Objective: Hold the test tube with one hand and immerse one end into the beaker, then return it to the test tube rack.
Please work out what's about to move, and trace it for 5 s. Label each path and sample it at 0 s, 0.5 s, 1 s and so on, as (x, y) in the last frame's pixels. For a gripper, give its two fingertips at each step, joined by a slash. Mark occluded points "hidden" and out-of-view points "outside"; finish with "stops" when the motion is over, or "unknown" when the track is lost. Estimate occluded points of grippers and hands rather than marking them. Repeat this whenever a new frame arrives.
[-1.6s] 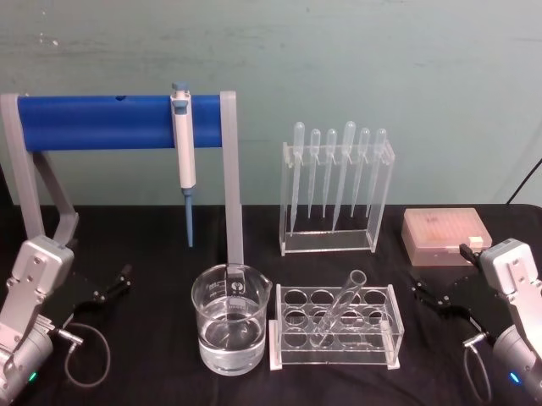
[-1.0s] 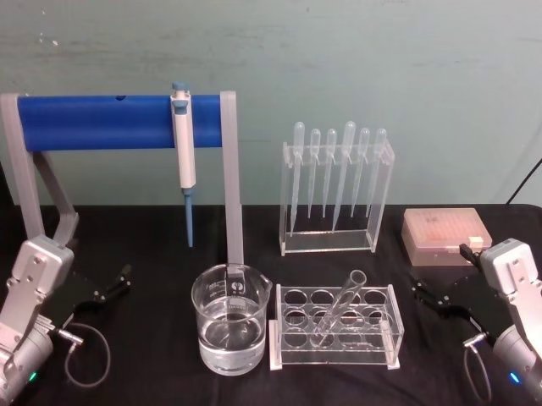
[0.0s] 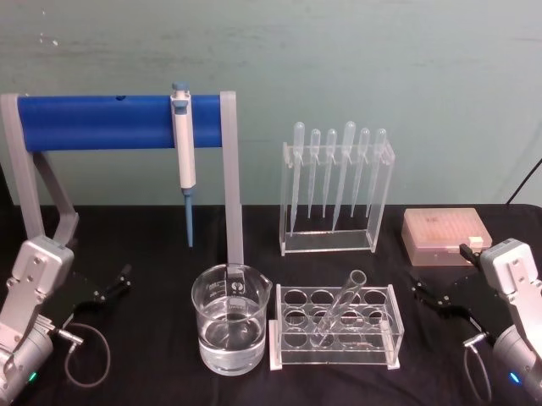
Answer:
robot's right gripper: (415, 276)/(461, 250) (419, 268)/(467, 242) (421, 275)/(468, 243) (381, 342)/(409, 292) (352, 343)/(374, 289) (340, 319)/(362, 269) (334, 315)/(354, 266) (331, 314)/(351, 265) (334, 303)/(347, 273) (340, 294)/(345, 283) (335, 287)/(340, 275)

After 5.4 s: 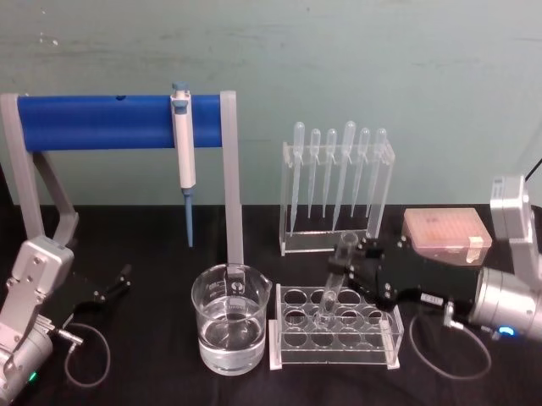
glass test tube: (336, 279) (330, 249) (309, 232) (285, 217) (256, 219) (237, 244) (237, 261) (236, 278) stops
robot's right gripper: (332, 261)/(337, 249) (326, 225)/(331, 214) (301, 212)/(306, 201) (279, 194)/(284, 183) (246, 197)/(251, 184) (228, 225)/(232, 213) (229, 245)/(233, 233) (228, 263)/(232, 252) stops

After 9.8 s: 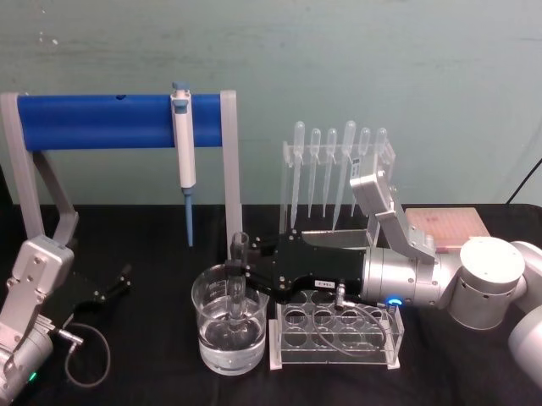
glass test tube: (237, 282) (237, 282) (237, 282) (239, 267) (249, 238) (272, 215) (309, 237) (330, 250) (338, 260) (338, 270) (337, 280)
robot's right gripper: (230, 266)/(233, 254) (230, 266)/(233, 254) (230, 266)/(233, 254) (232, 250)/(236, 238) (236, 217)/(240, 204) (265, 191)/(268, 178) (311, 217)/(314, 204) (331, 236)/(335, 223) (336, 242)/(340, 230) (333, 249)/(337, 237) (333, 263)/(337, 251)

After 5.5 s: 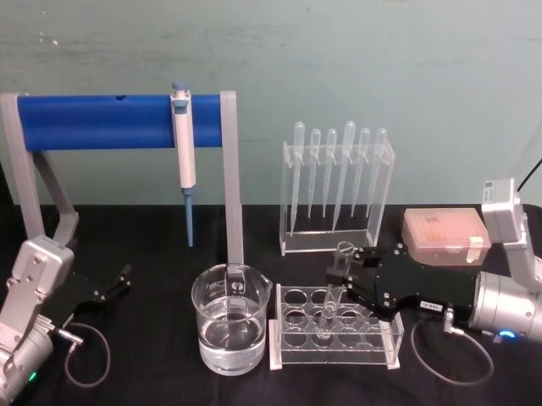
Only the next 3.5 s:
glass test tube: (335, 290) (335, 297) (334, 299) (335, 310) stops
robot's right gripper: (330, 274)/(334, 262) (331, 280)/(335, 268) (330, 284)/(334, 272) (324, 294)/(335, 260) (323, 288)/(342, 234) (358, 218)/(394, 172) (408, 227)/(458, 205) (413, 239)/(463, 220)

